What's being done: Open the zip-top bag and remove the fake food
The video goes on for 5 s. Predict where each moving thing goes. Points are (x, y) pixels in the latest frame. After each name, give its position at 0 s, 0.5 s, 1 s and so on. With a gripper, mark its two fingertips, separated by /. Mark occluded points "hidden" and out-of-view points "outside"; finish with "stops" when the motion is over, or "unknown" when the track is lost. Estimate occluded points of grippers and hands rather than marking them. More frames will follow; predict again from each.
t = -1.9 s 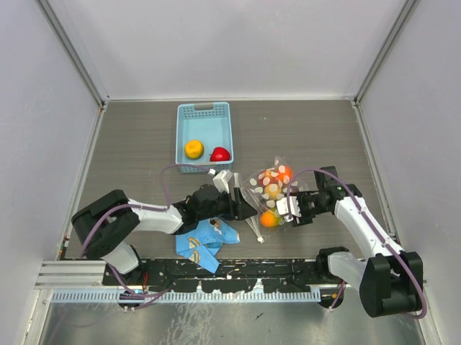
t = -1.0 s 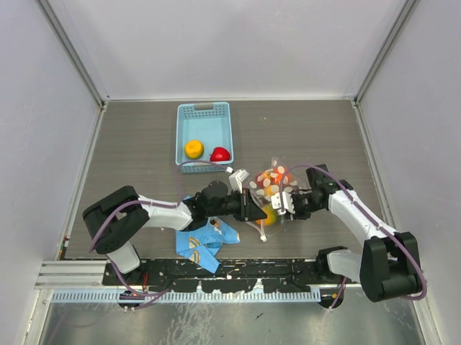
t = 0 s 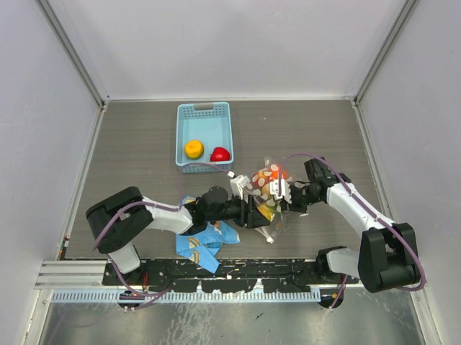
clear polka-dot zip-top bag: (269, 199) (268, 200) (267, 200) (267, 200) (268, 200) (271, 200) (275, 199) (282, 198) (311, 196) (321, 197) (321, 198)
green and orange mango: (267, 213) (267, 213) (267, 213) (267, 213) (267, 213) (269, 212) (273, 210) (279, 209) (304, 207) (313, 209) (312, 209)
small dark plum: hidden (258, 197) (258, 197) (258, 197) (258, 197) (260, 196) (263, 195) (269, 194) (298, 191) (306, 192) hidden
red-orange apple: (261, 179) (261, 178) (261, 178) (261, 178) (261, 179) (263, 179) (265, 178) (270, 177) (302, 177) (311, 178) (311, 178)
bright orange fruit: (277, 174) (277, 174) (277, 174) (277, 174) (277, 174) (278, 173) (281, 172) (287, 171) (320, 172) (331, 174) (330, 175)
yellow peach: (269, 190) (269, 190) (269, 190) (269, 190) (270, 191) (272, 191) (275, 190) (282, 189) (312, 189) (320, 190) (319, 190)
dark purple fruit: hidden hidden hidden hidden (287, 205) (290, 203) (294, 201) (301, 199) (331, 201) (338, 204) (336, 205)
robot's left gripper: (262, 219)/(270, 222) (246, 218)/(255, 224) (234, 221)/(244, 232) (240, 218)/(247, 235) (248, 214)/(255, 226) (254, 207)/(264, 226) (259, 206)/(271, 226) (269, 201)/(281, 218) (297, 197)/(307, 215) (302, 202)/(311, 222) (307, 202)/(315, 220)
robot's right gripper: (281, 209)/(281, 208) (281, 209)/(281, 208) (281, 208)/(281, 208) (281, 208)/(281, 207) (282, 207)/(282, 207) (291, 197)/(294, 187) (292, 184)/(302, 173) (287, 184)/(301, 175) (328, 187)/(340, 182) (329, 190)/(337, 186) (326, 191)/(333, 188)

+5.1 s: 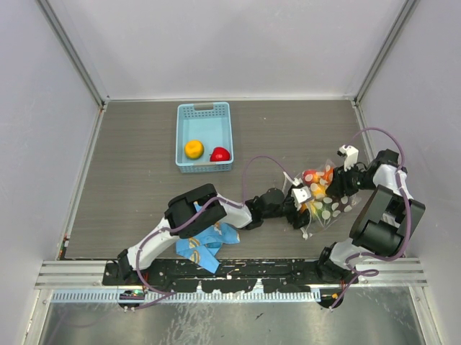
green and orange mango: (312, 209) (301, 211) (288, 214) (277, 208) (259, 189) (232, 157) (223, 139) hidden (212, 140) stops
robot's left gripper: (307, 203)/(315, 219) (294, 208)/(301, 225) (279, 208)/(288, 224) (268, 205)/(279, 219) (247, 190)/(261, 198) (217, 164)/(234, 166) (202, 142)/(220, 140) (197, 134)/(217, 131) (193, 137)/(217, 133) (234, 163)/(246, 166) (260, 180)/(267, 186)
robot's right gripper: (326, 191)/(333, 188) (325, 192)/(332, 188) (325, 191)/(331, 188) (325, 191)/(332, 188) (325, 191)/(332, 188) (325, 191)/(332, 188) (325, 191)/(332, 188) (325, 190)/(333, 187) (325, 190)/(334, 186) (325, 189)/(334, 185) (327, 184)/(339, 178)

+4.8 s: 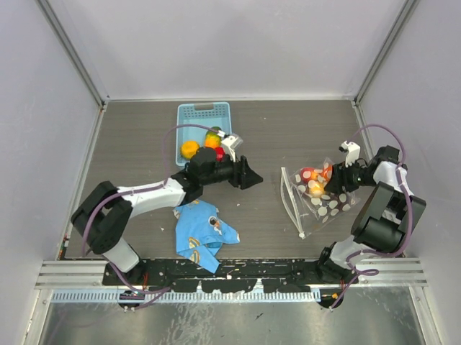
robot's left gripper: (254, 173)/(262, 178) (266, 186)/(271, 191) (276, 197)/(279, 202) (277, 196)/(281, 201) (275, 196)/(279, 201) (278, 197)/(282, 202) (284, 198)/(290, 207) (286, 192)/(295, 209) stops
robot's right gripper: (325, 188)/(336, 183) (329, 180)/(341, 175) (318, 164)/(330, 159) (302, 171)/(313, 164) (286, 177)/(295, 167) (288, 189)/(294, 183) (289, 189)/(290, 189) (287, 189)/(287, 189) (285, 189)/(287, 186) (303, 172)/(308, 168) (297, 177)/(305, 171)

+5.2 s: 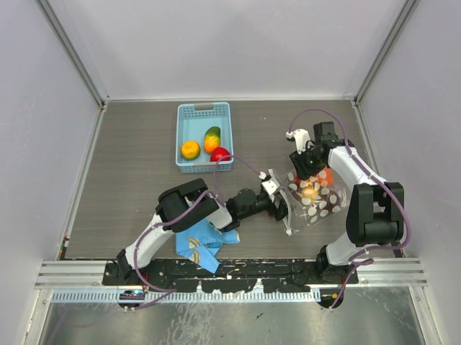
small dark plum: (295, 193) (294, 193) (292, 194) (291, 194) (287, 199) (283, 199) (275, 200) (260, 194) (242, 185) (227, 170) hidden
robot's left gripper: (284, 190)/(295, 205) (285, 187)/(297, 203) (288, 187)/(299, 199) (291, 186)/(300, 194) (285, 191)/(293, 200) (281, 195)/(289, 203) (275, 196)/(283, 204) (260, 191)/(269, 197) (236, 180)/(245, 184) (220, 164)/(230, 167) (205, 143)/(215, 144)

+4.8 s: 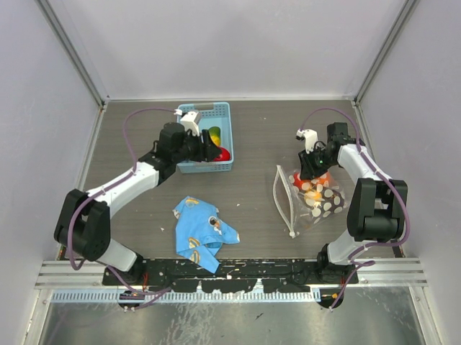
bright orange fruit: (321, 180) (321, 180) (321, 180) (321, 180) (322, 183) (322, 184) (323, 184) (328, 185) stops
robot's left gripper: (209, 149)/(220, 151) (200, 135)/(210, 135) (187, 124)/(208, 123) (183, 123)/(203, 120) (240, 161)/(250, 168) (273, 197)/(277, 203) (286, 199)/(291, 209) (290, 196)/(296, 207) (291, 192)/(298, 205) stops
robot's right gripper: (302, 179)/(306, 176) (302, 179)/(306, 176) (302, 179)/(306, 176) (302, 179)/(306, 176) (305, 181)/(311, 177) (318, 172)/(325, 168) (315, 181)/(320, 178) (311, 185)/(314, 183) (310, 192)/(313, 190) (306, 194)/(308, 193) (307, 177)/(313, 175)

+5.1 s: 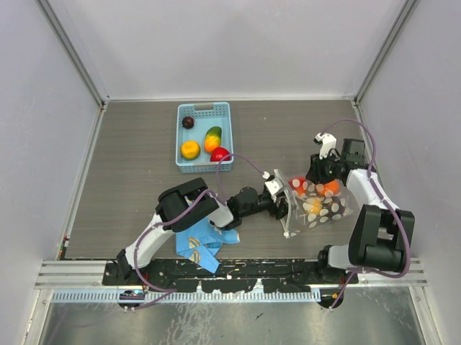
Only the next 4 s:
red-orange apple: (298, 185) (293, 183) (292, 182) (292, 182) (286, 189) (281, 192) (276, 193) stops
yellow peach: (313, 206) (311, 203) (310, 203) (310, 203) (308, 208) (307, 210) stops
dark purple fruit: (333, 208) (331, 206) (331, 206) (331, 206) (329, 210) (327, 213) stops
robot's left gripper: (288, 193)/(296, 205) (285, 189)/(298, 208) (283, 188)/(296, 206) (282, 187)/(296, 205) (280, 186)/(295, 203) (280, 187)/(292, 200) (278, 189)/(288, 200) (280, 190)/(289, 201) (278, 193)/(287, 204)
robot's right gripper: (307, 177)/(312, 175) (301, 183)/(305, 182) (304, 167)/(309, 164) (296, 170)/(301, 168) (292, 183)/(295, 181) (286, 188)/(288, 187) (287, 187)/(289, 186) (296, 203)/(299, 180) (296, 212)/(297, 193)

